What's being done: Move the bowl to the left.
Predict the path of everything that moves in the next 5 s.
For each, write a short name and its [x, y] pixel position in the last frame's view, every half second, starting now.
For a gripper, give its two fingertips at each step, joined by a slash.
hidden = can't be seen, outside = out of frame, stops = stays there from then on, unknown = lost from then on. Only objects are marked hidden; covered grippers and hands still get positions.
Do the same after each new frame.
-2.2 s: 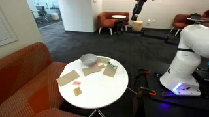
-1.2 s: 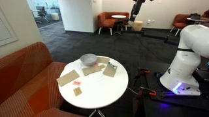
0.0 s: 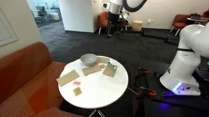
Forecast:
gripper: [107, 32]/[108, 38] [103, 37]/[103, 44] [100, 44]/[101, 51] [97, 50]/[99, 57] [94, 53]/[96, 60] [92, 56]/[93, 63] [91, 58]/[93, 65] [92, 60]/[93, 67] [92, 63]/[92, 66] [91, 64]/[91, 64] [90, 64]/[90, 64]

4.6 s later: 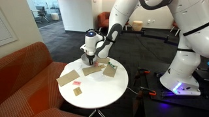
gray bowl: [89, 59] [88, 59] [87, 59] [88, 62] [90, 65] [92, 72] [93, 79] [93, 83] [93, 86] stops
gripper: [90, 64]/[91, 64] [90, 64]/[90, 64] [88, 64]/[88, 64] [90, 67]/[90, 68] [93, 71]/[93, 72] [95, 80]/[95, 81] [97, 87]/[98, 88] [98, 92]/[98, 93] [98, 96]/[99, 96] [96, 95]/[99, 100] [94, 91]/[100, 103]

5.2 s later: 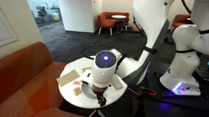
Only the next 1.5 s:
gripper: [94, 89]/[99, 102] [97, 84]/[102, 97] [103, 76]/[106, 89] [105, 72]/[107, 85]

